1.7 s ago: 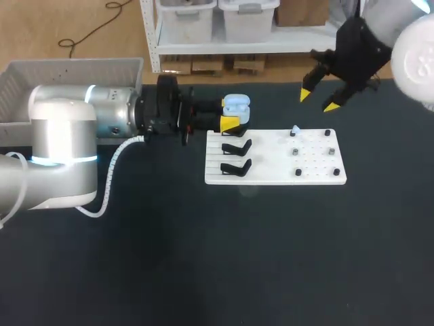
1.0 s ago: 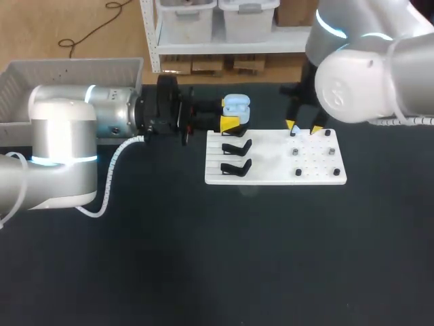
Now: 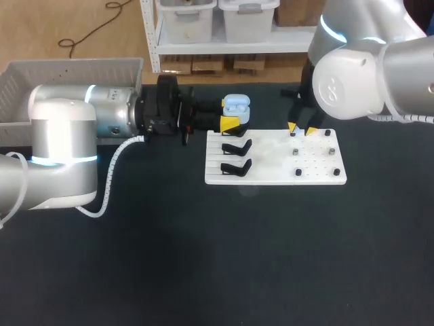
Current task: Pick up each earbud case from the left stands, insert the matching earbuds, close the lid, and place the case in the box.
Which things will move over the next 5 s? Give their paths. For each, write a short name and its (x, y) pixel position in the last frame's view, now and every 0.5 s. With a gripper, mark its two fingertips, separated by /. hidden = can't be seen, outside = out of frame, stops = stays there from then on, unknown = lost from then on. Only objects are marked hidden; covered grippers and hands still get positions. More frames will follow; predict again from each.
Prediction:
light blue earbud: (296, 130) (296, 130) (296, 130) (297, 127) (302, 111) (299, 94) (274, 92) (262, 89) (254, 86) (246, 87) (238, 94)
robot's right gripper: (294, 131)/(306, 134) (294, 133)/(303, 135) (293, 132)/(301, 134) (294, 131)/(301, 132) (299, 115)/(306, 117) (301, 94)/(309, 96) (275, 95)/(284, 96) (249, 96)/(258, 96) (254, 92)/(262, 91) (237, 95)/(244, 92) (231, 100)/(239, 97)

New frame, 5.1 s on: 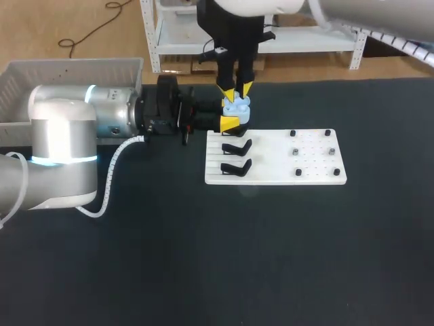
robot's right gripper: (233, 100)/(240, 97) (231, 101)/(238, 99) (233, 101)/(240, 99) (232, 104)/(239, 102) (230, 106)/(237, 104) (229, 107)/(237, 105) (229, 108)/(237, 105) (229, 107)/(236, 105) (232, 101)/(239, 98) (230, 100)/(237, 97) (230, 104)/(237, 101)

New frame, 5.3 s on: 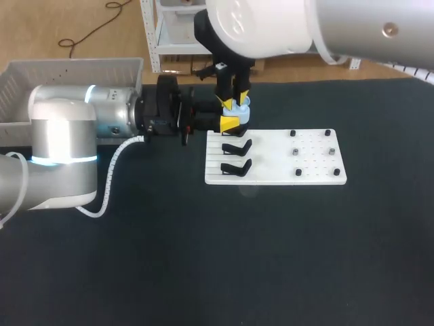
light blue earbud case: (237, 110) (237, 110) (237, 110) (237, 110) (237, 110) (237, 110) (237, 110) (237, 110) (236, 112) (232, 107) (212, 87)
robot's left gripper: (239, 110)/(238, 119) (239, 110)/(238, 119) (239, 110)/(238, 119) (239, 110)/(238, 119) (239, 110)/(238, 119) (239, 110)/(238, 119) (239, 110)/(238, 119) (239, 110)/(238, 119) (238, 111)/(238, 120) (239, 110)/(238, 119) (223, 91)/(223, 99)
robot's right gripper: (230, 108)/(237, 104) (231, 109)/(237, 106) (231, 108)/(237, 104) (230, 109)/(237, 105) (224, 109)/(238, 102) (228, 88)/(270, 79) (240, 78)/(283, 79) (240, 96)/(282, 94) (239, 103)/(282, 100) (243, 80)/(289, 75) (256, 88)/(304, 78)

